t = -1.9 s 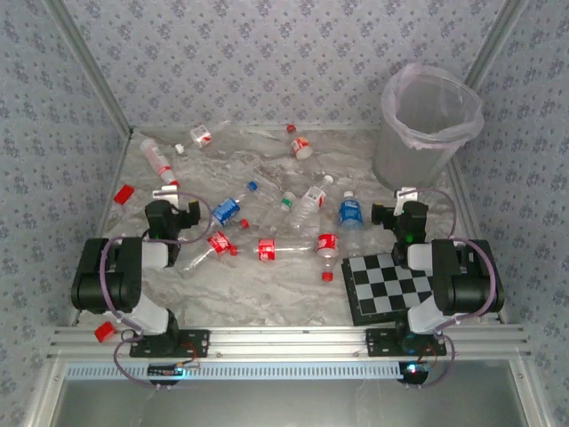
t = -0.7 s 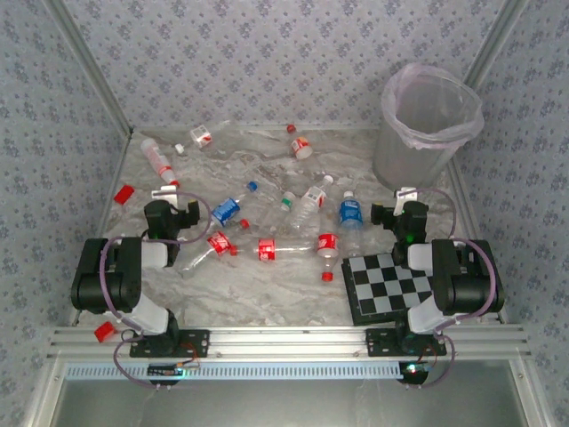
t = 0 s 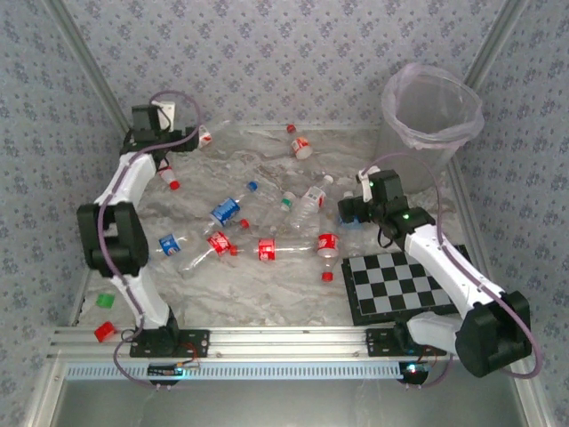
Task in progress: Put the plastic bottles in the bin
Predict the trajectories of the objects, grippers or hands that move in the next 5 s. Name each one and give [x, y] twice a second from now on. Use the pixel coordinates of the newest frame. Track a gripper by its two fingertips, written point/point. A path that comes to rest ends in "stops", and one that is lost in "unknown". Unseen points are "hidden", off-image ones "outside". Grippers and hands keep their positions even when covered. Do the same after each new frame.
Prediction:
clear bottle with white cap and red-white label: [206, 134] [206, 135] [212, 134] [229, 138] [260, 152] [290, 170] [310, 181] [335, 157] [386, 117] [435, 89] hidden
robot's left gripper: [162, 133]/[192, 134] [178, 126]/[204, 127] [191, 140]/[213, 138] [212, 147]/[225, 148] [219, 159]/[231, 158] [272, 195]/[284, 197] [283, 203]/[295, 207] [284, 205]/[304, 212] [244, 197]/[274, 204] [193, 223]/[222, 218] [200, 222]/[230, 217]
robot's right gripper: [346, 204]/[378, 196] [347, 218]/[379, 209] [357, 220]/[391, 213] [362, 221]/[397, 216] [347, 208]/[377, 210] [321, 167]/[344, 176] [302, 175]/[320, 184] [315, 174]/[327, 179] [409, 97]/[426, 103] [441, 82]/[459, 85] [413, 112]/[439, 113]

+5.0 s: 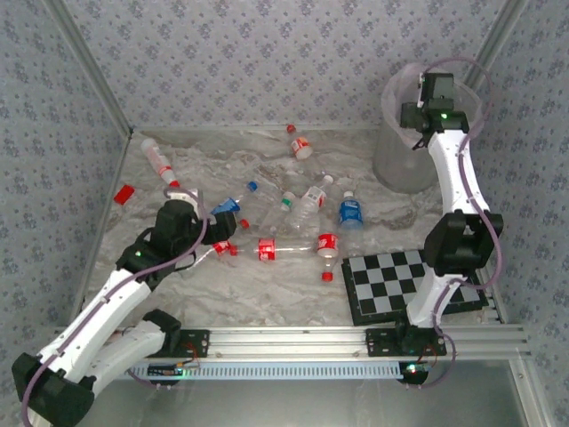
white bottle with red cap: [158, 162] [158, 162] [158, 162] [158, 162] [158, 162] [159, 163] [193, 152] [253, 182] [279, 189] [284, 188] [361, 136]
robot's left gripper: [200, 221]/[230, 217] [191, 218]/[222, 213] [146, 205]/[172, 188] [157, 180]/[179, 163] [162, 185]/[177, 173] [166, 182]/[173, 177] [183, 176]/[190, 172] [246, 211]/[253, 212] [267, 220]/[273, 223] [274, 214]/[279, 217] [257, 205]/[283, 216]
robot's right gripper: [412, 113]/[439, 114] [414, 108]/[451, 111] [401, 136]/[438, 144] [373, 214]/[405, 219] [367, 217]/[397, 223] [368, 218]/[395, 224] [349, 191]/[373, 195] [303, 160]/[328, 162] [276, 165]/[300, 165] [284, 166]/[299, 167] [339, 126]/[353, 127]

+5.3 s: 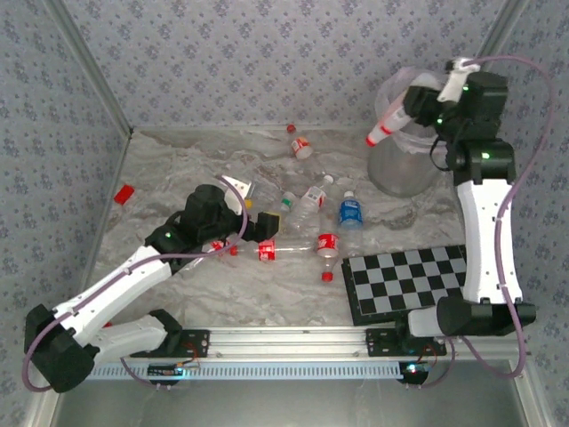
white bottle with red cap: [403, 109] [434, 89] [425, 120] [416, 144] [414, 148] [409, 156] [406, 159] [405, 160] [405, 160] hidden hidden
Pepsi bottle with blue cap: hidden [226, 211] [226, 211] [226, 211] [226, 211] [226, 211] [226, 211] [226, 211] [226, 211] [218, 204] [209, 196]
robot's left gripper: [253, 205]/[279, 217] [244, 209]/[271, 221] [233, 213]/[260, 225] [230, 218]/[257, 230] [229, 219]/[257, 230] [229, 219]/[258, 230] [228, 220]/[257, 230] [207, 222]/[240, 229] [190, 246]/[223, 250] [189, 259]/[221, 260] [204, 266]/[232, 266]
robot's right gripper: [411, 91]/[428, 95] [449, 63]/[467, 66] [427, 101]/[442, 101] [415, 120]/[428, 120] [413, 128]/[425, 130] [404, 132]/[426, 137] [411, 116]/[444, 123] [405, 98]/[444, 103] [375, 141]/[408, 146] [373, 165]/[404, 171] [365, 174]/[395, 182]

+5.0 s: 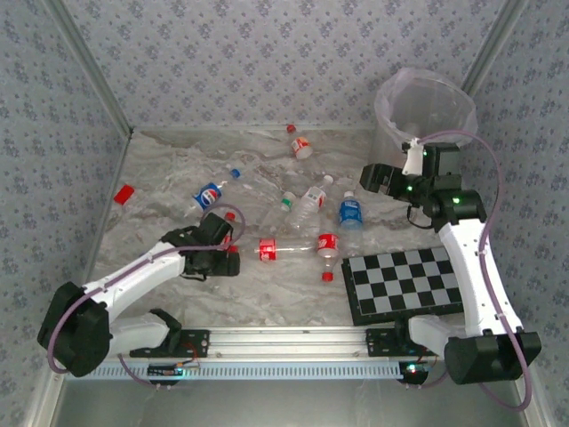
cola bottle with red label: [220, 246] [222, 242] [235, 215] [265, 213] [275, 210] [300, 192] [345, 164] [389, 137] [412, 122] [410, 131] [407, 138]
Pepsi bottle with blue cap: [208, 196] [195, 185] [183, 175] [175, 167] [171, 164] [172, 164] [176, 169] [181, 173] [186, 178] [195, 186] [203, 192]
robot's left gripper: [203, 267]/[232, 267] [206, 276]/[223, 276] [221, 242]/[236, 242] [255, 241]/[267, 245] [257, 242]/[270, 247] [248, 239]/[272, 249] [248, 240]/[271, 250] [243, 243]/[267, 252] [241, 247]/[265, 255] [236, 249]/[260, 257] [225, 250]/[251, 256]
robot's right gripper: [365, 175]/[394, 182] [357, 177]/[386, 183] [312, 184]/[334, 186] [274, 183]/[291, 184] [275, 182]/[282, 182] [327, 138]/[335, 139] [446, 63]/[458, 66] [436, 77]/[448, 79] [415, 98]/[425, 99] [408, 113]/[418, 115] [410, 123]/[419, 125]

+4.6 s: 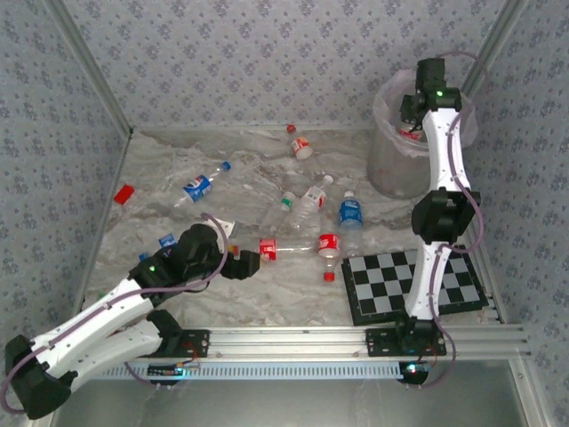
Pepsi bottle with blue cap: [197, 188] [205, 193] [211, 197] [219, 204] [226, 209] [231, 209] [240, 196] [263, 190] [281, 199] [287, 201] [293, 204]
robot's left gripper: [234, 249]/[258, 256] [222, 248]/[249, 254] [199, 221]/[231, 226] [184, 208]/[215, 214] [191, 213]/[220, 218] [201, 225]/[223, 231] [211, 214]/[228, 220] [240, 214]/[257, 219] [268, 222]/[282, 227] [277, 227]/[290, 232] [281, 231]/[293, 236]
robot's right gripper: [411, 115]/[420, 117] [408, 123]/[420, 126] [405, 104]/[439, 113] [397, 118]/[435, 128] [393, 151]/[429, 162] [384, 164]/[419, 174] [369, 174]/[404, 181] [316, 178]/[342, 174] [298, 177]/[315, 177] [294, 175]/[309, 175] [294, 175]/[308, 175]

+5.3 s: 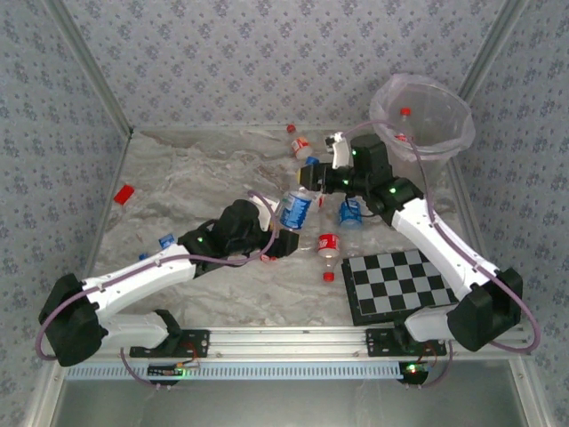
cola bottle with red label: [403, 142] [403, 142] [403, 142] hidden [410, 154] [411, 162] [411, 164] [411, 164] hidden hidden hidden
Pepsi bottle with blue cap: [297, 206] [359, 159] [415, 118] [406, 132] [400, 144] [396, 155] stops
bin with plastic liner: [416, 136] [416, 136] [416, 136] [416, 139] [416, 145] [414, 149] stops
robot's left gripper: [278, 227]/[297, 236] [256, 231]/[283, 240] [240, 232]/[268, 239] [230, 235]/[259, 241] [233, 239]/[261, 245] [233, 241]/[261, 248] [226, 243]/[256, 249] [178, 247]/[209, 233] [169, 271]/[174, 241] [171, 257]/[170, 229] [178, 254]/[178, 236]
robot's right gripper: [299, 174]/[310, 173] [387, 92]/[405, 93] [428, 82]/[444, 84] [407, 104]/[421, 105] [398, 116]/[410, 117] [391, 136]/[405, 138] [392, 124]/[424, 130] [408, 124]/[446, 132] [378, 141]/[414, 145] [360, 164]/[392, 166] [355, 170]/[385, 173]

